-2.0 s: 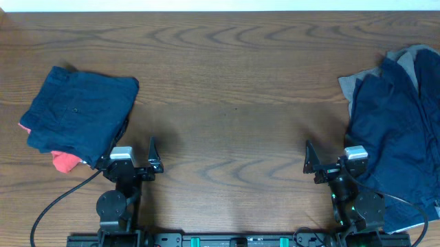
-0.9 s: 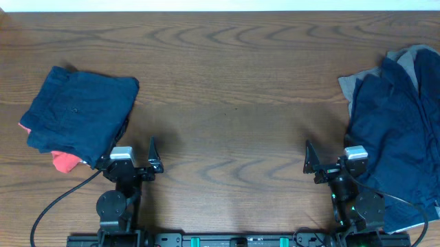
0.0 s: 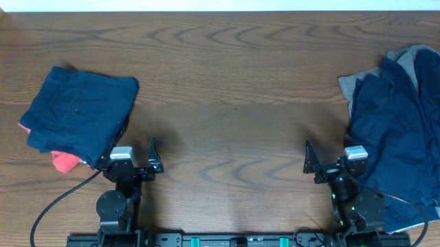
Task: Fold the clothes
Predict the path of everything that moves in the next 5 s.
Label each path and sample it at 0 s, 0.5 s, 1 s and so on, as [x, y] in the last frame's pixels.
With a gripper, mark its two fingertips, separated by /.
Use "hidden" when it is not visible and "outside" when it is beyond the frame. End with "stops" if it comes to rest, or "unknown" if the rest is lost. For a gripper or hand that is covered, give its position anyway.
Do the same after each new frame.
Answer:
navy blue shorts: [399, 141] [399, 141] [399, 141] [399, 141] [399, 141] [399, 141] [399, 140] [399, 138] [392, 130] [352, 122] [327, 117]
gray shorts: [400, 134] [400, 134] [400, 134] [400, 134] [400, 134] [400, 134] [400, 134] [400, 134] [399, 134] [392, 134] [387, 133]
robot's left gripper: [116, 140]/[152, 139] [116, 140]/[152, 139] [116, 140]/[152, 139] [116, 140]/[152, 139] [116, 140]/[152, 139] [126, 146]/[160, 146] [123, 139]/[158, 136] [127, 142]/[162, 139] stops
robot's right gripper: [308, 141]/[344, 136] [308, 141]/[344, 136] [308, 141]/[344, 136] [308, 141]/[344, 136] [308, 141]/[343, 136] [319, 131]/[355, 133] [341, 108]/[376, 119] [355, 133]/[356, 134] [390, 75]/[390, 75] [304, 71]/[304, 71] [245, 79]/[246, 79]

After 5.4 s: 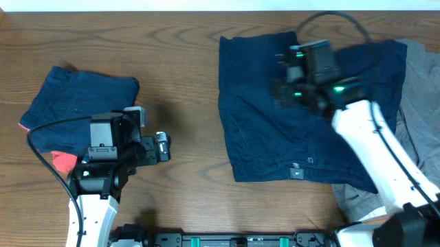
navy blue shorts: [307, 113] [307, 113] [306, 113] [276, 109] [228, 102] stops
gray shorts: [382, 132] [382, 132] [382, 132] [377, 132] [369, 130] [369, 130] [369, 130] [392, 140] [401, 146] stops
robot's left gripper: [136, 141]/[169, 139] [173, 150]/[199, 141] [229, 166]/[249, 157] [218, 157]/[219, 156] [135, 113]/[153, 96] [186, 147]/[212, 138] [210, 177]/[237, 173] [191, 197]/[222, 192] [187, 194]/[218, 189] stops
robot's right gripper: [273, 90]/[291, 88] [351, 106]/[376, 116] [357, 110]/[383, 122] [356, 110]/[384, 122] [353, 110]/[380, 121] [329, 130]/[329, 130] [305, 135]/[306, 135] [382, 132]/[388, 137] [401, 116]/[409, 126] [329, 97]/[345, 102] [334, 97]/[334, 97]

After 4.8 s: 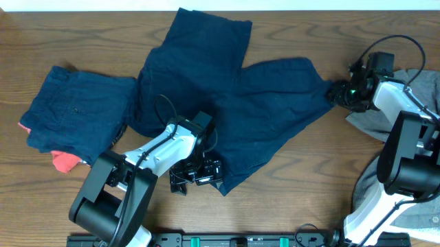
navy blue shorts: [228, 102] [246, 108] [264, 112] [270, 111] [270, 107] [266, 104] [263, 101] [258, 102] [253, 104] [248, 108] [242, 113]
robot's left gripper: [187, 194]/[219, 188] [188, 189]/[218, 183] [179, 142]/[204, 127] [188, 120]/[194, 117] [174, 77]/[189, 66] [176, 160]/[203, 144] [203, 184]/[233, 167] [211, 191]/[233, 168] [222, 179]/[223, 178] [199, 190]/[199, 190] [187, 181]/[188, 181]
robot's right gripper: [327, 95]/[340, 100] [356, 108]/[356, 108] [385, 138]/[385, 138] [385, 141]/[385, 141] [374, 141]/[374, 141] [353, 131]/[353, 131] [355, 130]/[355, 130] [355, 131]/[355, 131] [355, 131]/[355, 131] [366, 131]/[366, 131] [369, 92]/[369, 92]

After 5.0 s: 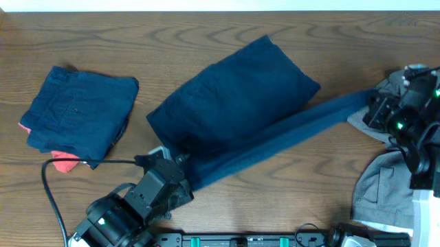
navy blue shorts: [242, 113] [246, 104] [238, 103] [235, 105] [235, 109] [239, 116] [246, 123] [252, 130] [252, 131] [252, 132] [254, 127]
robot's left gripper: [187, 181]/[188, 181] [162, 132]/[163, 132] [150, 102]/[152, 98] [148, 115]/[150, 112] [163, 132]/[168, 127] [168, 159]/[170, 157] [168, 131]/[177, 125] [167, 136]/[177, 130] stops
robot's right gripper: [369, 92]/[369, 92] [322, 51]/[322, 51] [278, 40]/[291, 38] [293, 80]/[307, 82] [296, 100]/[297, 100] [321, 145]/[321, 145] [317, 88]/[336, 93] [307, 88]/[322, 96] [309, 89]/[313, 91] [317, 87]/[317, 87] [308, 62]/[309, 62]

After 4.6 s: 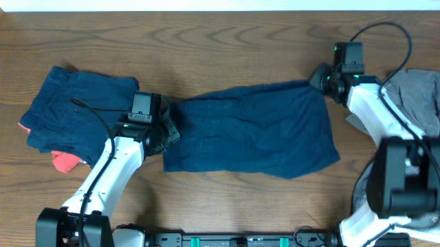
navy blue shorts: [253, 130] [255, 127] [256, 124] [256, 124] [260, 127] [248, 128] [232, 131] [229, 131] [231, 129] [236, 131] [241, 133]
robot's left gripper: [167, 138]/[177, 132] [167, 137]/[177, 131] [164, 130]/[179, 121] [158, 140]/[184, 126] [190, 142]/[190, 142] [183, 134]/[184, 134] [183, 126]/[184, 125] [179, 128]/[180, 127] [184, 116]/[185, 116] [227, 104]/[228, 103] [245, 118]/[246, 118]
robot's right gripper: [317, 76]/[317, 76] [307, 65]/[308, 65] [302, 76]/[318, 82] [319, 96]/[342, 103] [300, 109]/[314, 112] [258, 135]/[258, 135] [208, 164]/[209, 163] [270, 121]/[273, 121] [283, 142]/[286, 142] [256, 157]/[259, 156] [253, 163]/[257, 163]

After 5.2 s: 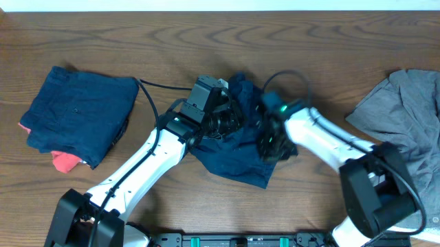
navy blue shorts: [242, 134] [246, 136] [245, 138] [244, 148] [253, 144] [256, 140] [260, 151] [264, 154] [267, 155] [277, 156] [238, 121]
robot's left gripper: [246, 119]/[247, 118] [258, 145]/[275, 144] [199, 101]/[216, 97] [195, 159]/[207, 155] [202, 174]/[214, 169] [194, 106]/[213, 103] [208, 151]/[213, 150] [211, 142]/[233, 138] [213, 130]/[238, 126] [256, 142]/[263, 142] [227, 116]/[228, 116]
robot's right gripper: [268, 156]/[273, 156] [289, 126]/[295, 126] [259, 130]/[264, 130] [250, 168]/[259, 165] [280, 122]/[290, 123] [278, 125]/[290, 127] [281, 149]/[293, 151] [283, 128]/[297, 130] [283, 130]/[298, 132] [283, 131]/[299, 133] [290, 128]/[309, 130]

